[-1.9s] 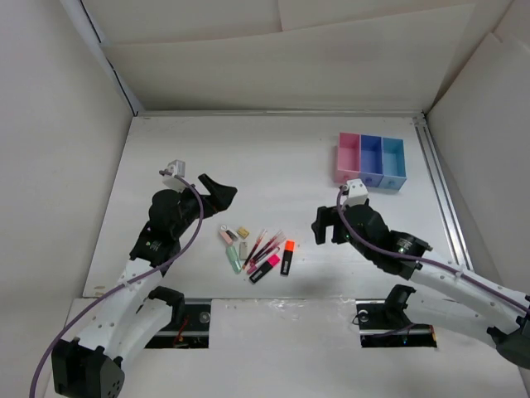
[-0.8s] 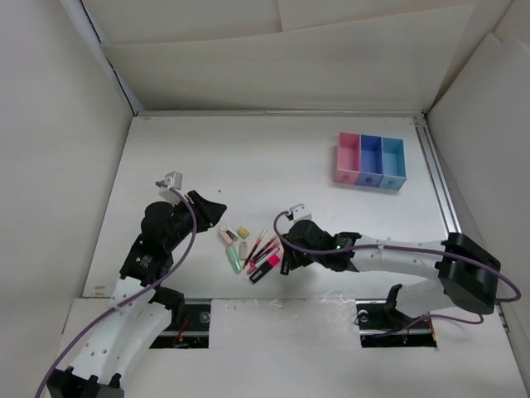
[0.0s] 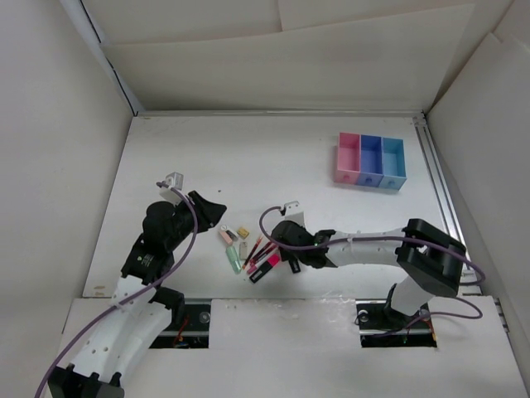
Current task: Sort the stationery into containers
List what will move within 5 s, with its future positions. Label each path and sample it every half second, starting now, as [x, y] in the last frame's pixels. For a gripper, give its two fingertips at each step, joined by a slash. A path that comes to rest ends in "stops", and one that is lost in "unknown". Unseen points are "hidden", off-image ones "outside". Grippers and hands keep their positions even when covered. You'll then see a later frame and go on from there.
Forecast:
orange-capped black highlighter: [291, 256] [312, 209] [334, 162] [349, 149] [349, 152] [350, 155] [350, 159] stops
left gripper: [193, 192]/[227, 207] [197, 193]/[233, 208] [202, 195]/[240, 209] [206, 199]/[244, 211] [214, 214]/[249, 224] [223, 229]/[255, 237] [232, 244]/[261, 250] [240, 259]/[267, 262] [244, 259]/[270, 263] [247, 260]/[272, 263] [249, 260]/[274, 262]
right gripper: [285, 258]/[297, 256] [307, 209]/[318, 209] [329, 161]/[339, 162] [344, 147]/[355, 150] [345, 153]/[355, 158] [345, 159]/[355, 166] [346, 164]/[356, 174] [347, 170]/[356, 182] [345, 171]/[354, 184] [341, 177]/[350, 190] [330, 193]/[339, 205]

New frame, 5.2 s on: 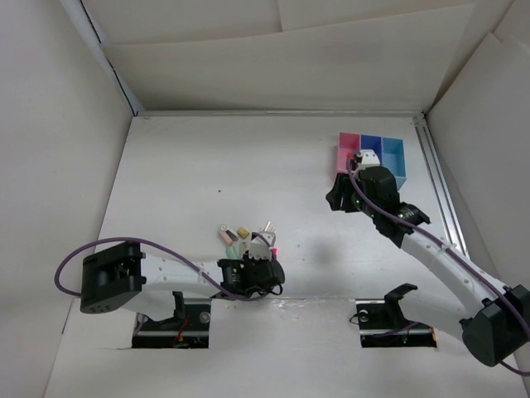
pink-capped black highlighter: [268, 265] [295, 259] [296, 257] [296, 258] hidden hidden hidden [296, 221] [303, 220] [310, 211] [321, 191]
left gripper: [250, 260]/[275, 262] [251, 258]/[277, 260] [258, 251]/[287, 253] [274, 249]/[302, 256] [281, 248]/[307, 258] [281, 250]/[304, 257] [280, 237]/[295, 243] [288, 231]/[296, 238] [295, 226]/[304, 235] [294, 223]/[304, 233] [286, 219]/[299, 229]
right gripper: [327, 197]/[336, 210] [316, 209]/[327, 221] [321, 208]/[332, 222] [327, 204]/[337, 218] [328, 203]/[338, 217] [327, 204]/[337, 218] [318, 207]/[333, 221] [305, 207]/[327, 221] [303, 204]/[319, 215] [308, 194]/[317, 202] [321, 175]/[329, 183]

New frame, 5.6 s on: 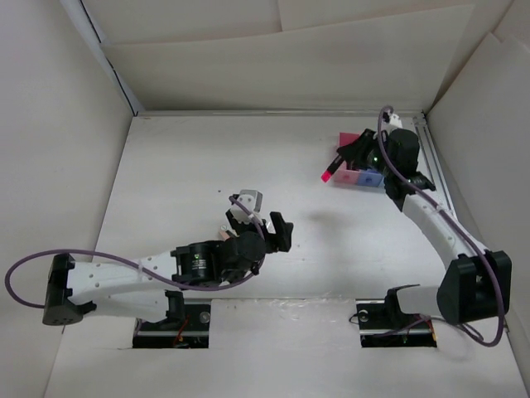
pink-capped black highlighter: [335, 166] [356, 148] [347, 155] [341, 158] stops
red pen with orange end: hidden [258, 245] [258, 245] [258, 245] [258, 245] [258, 245] [258, 245] [258, 245] [258, 245] [256, 241] [286, 217]
left gripper: [276, 213]/[292, 225] [216, 229]/[258, 226] [212, 223]/[254, 217] [221, 218]/[249, 228] [226, 225]/[243, 246] [229, 239]/[246, 252] [235, 246]/[253, 253] [238, 251]/[257, 253] [245, 252]/[258, 254] [248, 249]/[257, 251] [278, 237]/[284, 242]
right gripper: [338, 150]/[344, 158] [359, 134]/[365, 142] [354, 132]/[365, 141] [332, 165]/[344, 177] [311, 205]/[324, 220] [303, 225]/[318, 240] [305, 226]/[319, 241] [306, 225]/[320, 241] [308, 225]/[323, 242] [298, 226]/[312, 241] [300, 203]/[321, 222]

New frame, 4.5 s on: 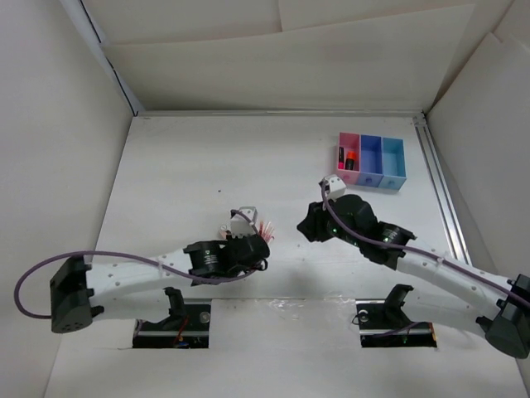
red pen with orange end: [256, 240] [287, 216] [298, 216] [299, 216] [310, 210] [356, 162] hidden hidden hidden hidden hidden
left gripper: [248, 249]/[257, 251] [279, 236]/[285, 241] [290, 236]/[295, 240] [291, 236]/[296, 241] [283, 218]/[305, 240] [267, 221]/[288, 242] [263, 230]/[280, 248] [261, 236]/[277, 250] [259, 242]/[274, 252] [257, 248]/[271, 254] [255, 254]/[267, 257]
right gripper: [297, 226]/[311, 241] [300, 202]/[321, 221] [294, 201]/[316, 216] [293, 201]/[303, 207] [302, 192]/[312, 198] [357, 149]/[363, 157] [364, 144]/[369, 154] [363, 148]/[368, 159] [362, 151]/[366, 163] [360, 155]/[365, 168] [359, 158]/[364, 172]

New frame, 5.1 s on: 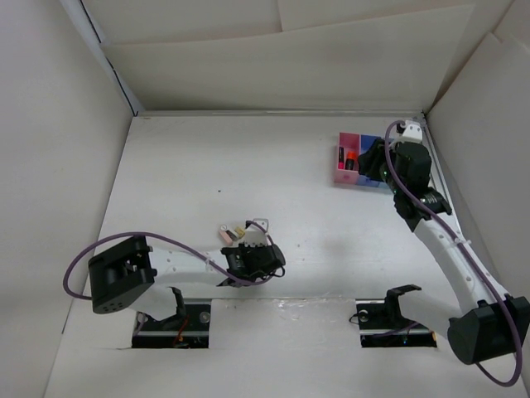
pale pen with pink cap: hidden [273, 231] [289, 233] [312, 236] [331, 268] [344, 294] [344, 294] [344, 293] [344, 293] hidden [330, 240]
left gripper: [254, 255]/[267, 257] [264, 245]/[271, 249] [272, 231]/[284, 241] [276, 218]/[299, 237] [292, 227]/[308, 249] [311, 251]/[320, 270] [330, 285]/[342, 295] [332, 286]/[340, 297] [333, 288]/[338, 297] [326, 282]/[331, 289] [318, 253]/[324, 258]
right gripper: [359, 159]/[364, 173] [342, 184]/[354, 199] [320, 201]/[337, 215] [300, 212]/[321, 223] [310, 206]/[327, 219] [327, 194]/[339, 210] [338, 179]/[350, 197] [340, 180]/[353, 199] [342, 181]/[356, 201] [342, 185]/[356, 205] [340, 192]/[355, 212]

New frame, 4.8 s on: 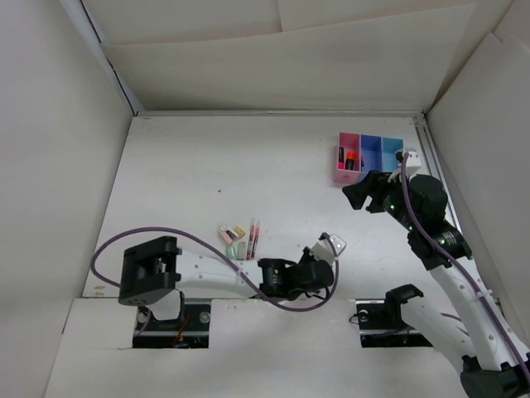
pale pen with pink cap: hidden [331, 238] [333, 233] [335, 229] [340, 215] [355, 182] [378, 149] [377, 152] [373, 158] [369, 163] [369, 163]
left gripper: [316, 270]/[320, 276] [323, 242]/[329, 248] [327, 237]/[334, 242] [329, 232]/[335, 237] [323, 223]/[334, 231] [295, 215]/[317, 227] [242, 231]/[276, 232] [231, 231]/[263, 229] [233, 239]/[261, 238] [236, 245]/[260, 246] [242, 247]/[261, 247]
right gripper: [342, 189]/[356, 209] [334, 201]/[352, 219] [329, 209]/[348, 224] [329, 208]/[346, 219] [334, 197]/[348, 206] [353, 167]/[362, 176] [379, 137]/[385, 144] [377, 138]/[384, 146] [377, 138]/[382, 151] [373, 145]/[378, 162] [362, 168]/[368, 185]

